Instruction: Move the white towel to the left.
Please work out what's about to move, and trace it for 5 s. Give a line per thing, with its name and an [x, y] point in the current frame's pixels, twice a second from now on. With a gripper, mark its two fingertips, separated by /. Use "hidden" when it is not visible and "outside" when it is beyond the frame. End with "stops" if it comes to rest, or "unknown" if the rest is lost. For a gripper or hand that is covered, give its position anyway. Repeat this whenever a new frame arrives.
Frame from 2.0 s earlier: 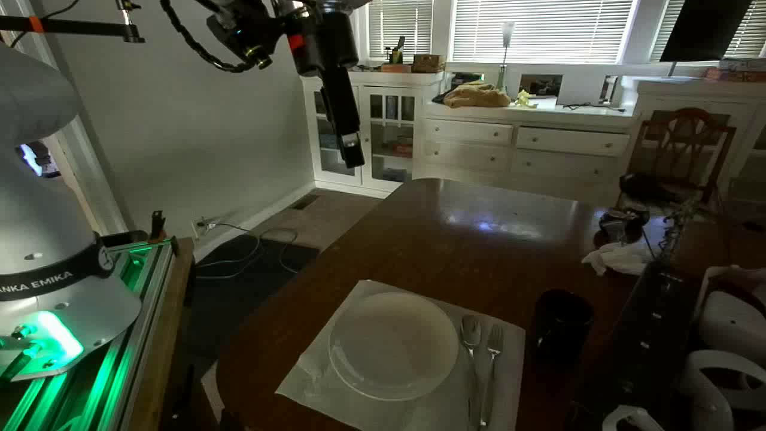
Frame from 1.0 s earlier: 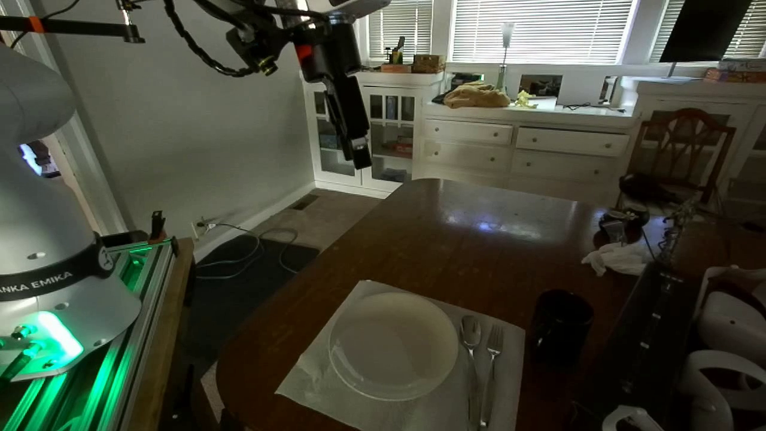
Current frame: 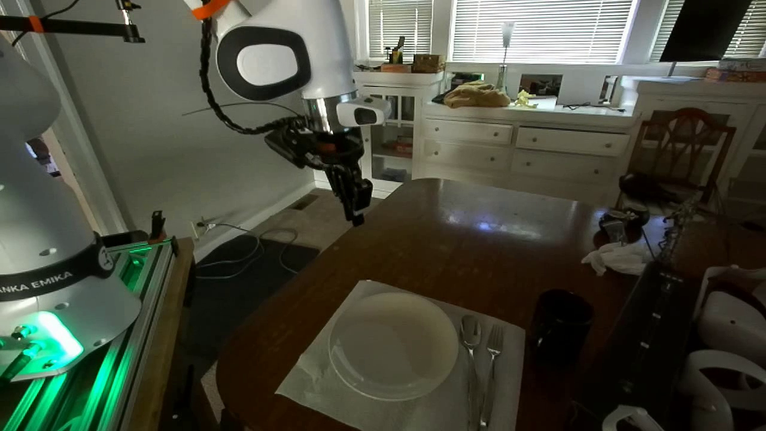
gripper: [360, 224]/[352, 219] [358, 228]/[358, 227] [348, 248]/[348, 248] [352, 276]/[352, 276] [357, 288]/[357, 288] [359, 289]/[359, 289] [370, 293]/[369, 293] [368, 282]/[368, 282] [375, 262]/[375, 262] [369, 275]/[369, 274] [366, 278]/[366, 278]

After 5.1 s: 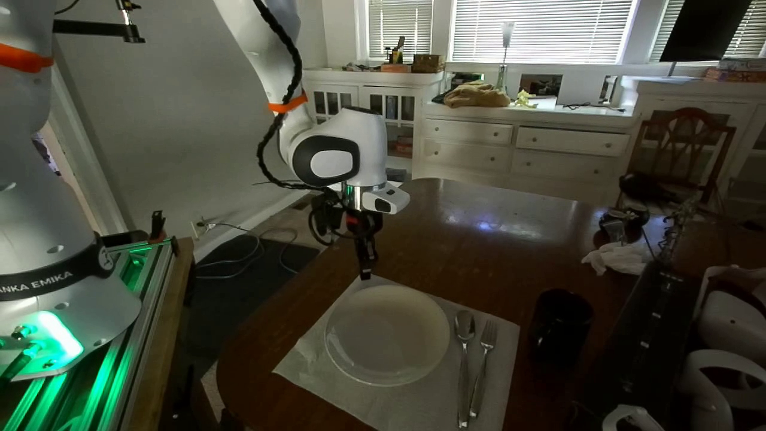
white paper towel: [409, 356] [409, 354] [404, 345] [395, 331] [396, 326] stops
white plate: [388, 334] [387, 332] [384, 321] [379, 304] [380, 298] stops
metal spoon: [464, 360] [463, 360] [454, 352] [440, 338] [436, 336] stops
metal fork: [482, 365] [481, 365] [473, 358] [457, 344] [453, 343] stops
gripper: [366, 279]/[366, 278] [370, 286]/[370, 285] [371, 274]/[371, 274] [374, 263]/[374, 263] [382, 259]/[382, 259] [389, 255]/[389, 255] [397, 248]/[396, 247] [383, 236]/[383, 236] [372, 247]/[372, 247] [370, 261]/[370, 261] [375, 262]/[375, 262]

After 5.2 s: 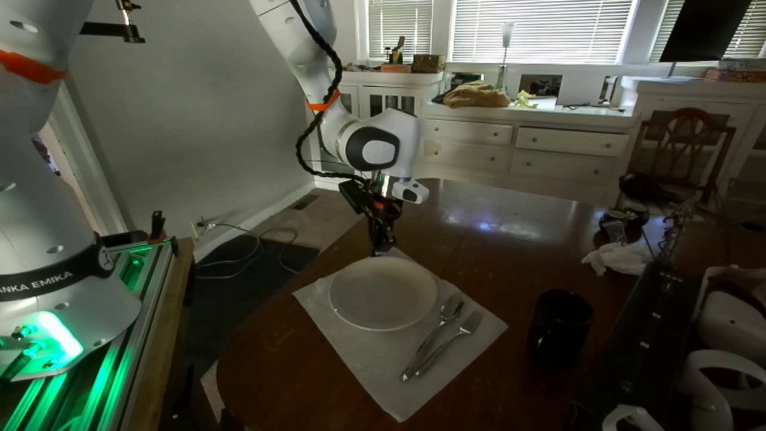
white paper towel: [397, 321] [401, 318] [404, 316] [405, 312] [406, 310] stops
white plate: [383, 293] [387, 291] [390, 288] [393, 287] [394, 283] [395, 278] stops
gripper: [376, 262]/[376, 262] [384, 261]/[384, 261] [394, 259]/[394, 258] [403, 255]/[403, 254] [406, 251]/[406, 251] [410, 248]/[410, 247] [411, 247]/[411, 247] [417, 247]/[417, 247] stops

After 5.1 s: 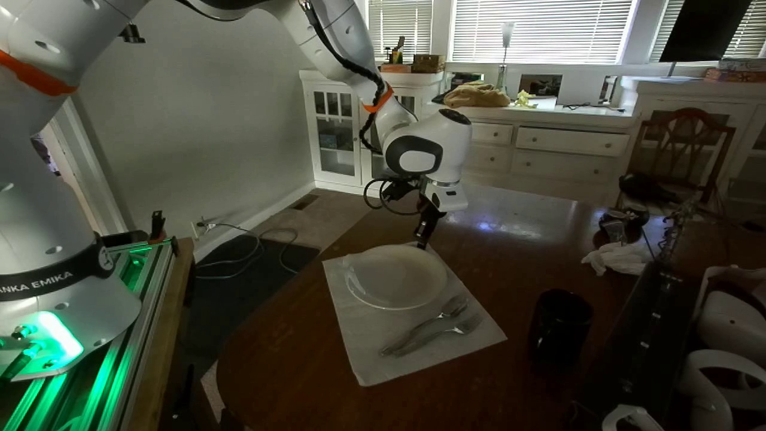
white paper towel: [407, 306] [408, 305] [413, 300] [416, 297] stops
white plate: [396, 277] [397, 277] [406, 273] [415, 270] [422, 269] stops
metal fork: [440, 334] [439, 334] [433, 332] [428, 329] [424, 327] stops
gripper: [421, 249]/[421, 249] [423, 249]/[424, 249] [438, 250]/[438, 249] [455, 251]/[455, 251] [467, 256]/[468, 256] [478, 262]/[478, 262] [476, 254]/[477, 254] [488, 231]/[489, 231] [480, 219]/[480, 219] [431, 239]/[431, 239] [388, 285]/[389, 285]

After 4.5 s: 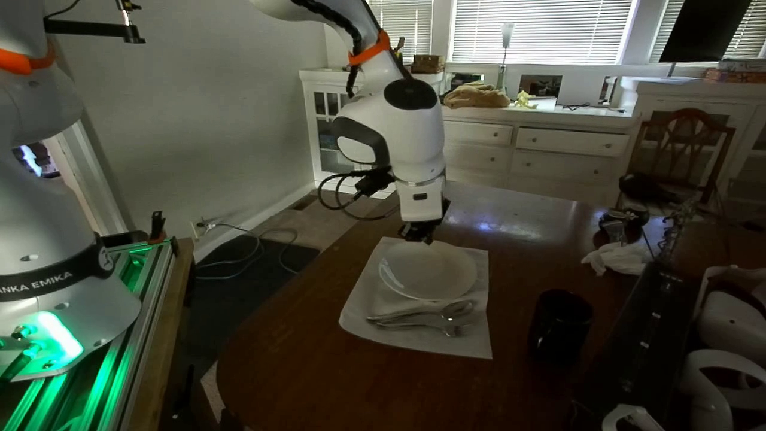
metal spoon: [426, 314] [426, 314] [426, 314] [426, 314] [426, 314] [426, 314] [426, 313] [425, 313] [420, 312] [410, 315] [404, 316]
metal fork: [423, 326] [423, 326] [423, 326] [423, 326] [423, 326] [423, 326] [422, 326] [422, 326] [417, 327] [406, 330] [401, 331]
gripper: [427, 242]/[428, 242] [387, 288]/[387, 287] [380, 295]/[381, 294] [356, 309]/[357, 309] [356, 322]/[357, 322] [360, 323]/[361, 323] [362, 325]/[363, 325] [362, 324]/[362, 324] [356, 318]/[357, 317] [345, 316]/[345, 315] [339, 316]/[340, 316]

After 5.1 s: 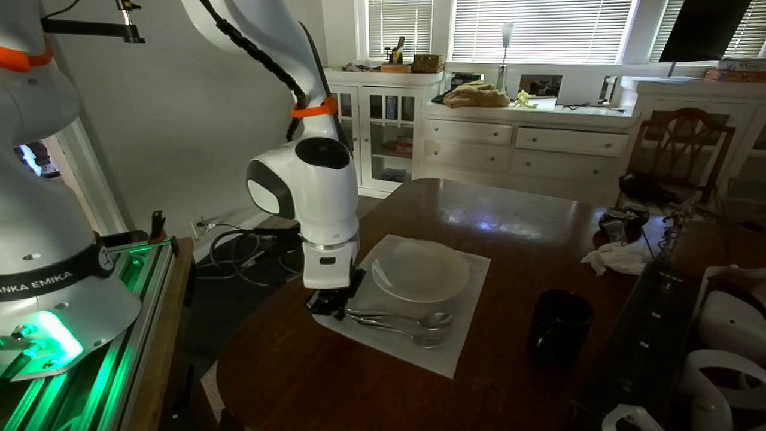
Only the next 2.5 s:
gripper: [339, 316]/[339, 316] [333, 318]/[339, 312] [326, 308]/[351, 287] [327, 289]/[358, 263] [321, 288]/[355, 260] [346, 239]/[364, 212]

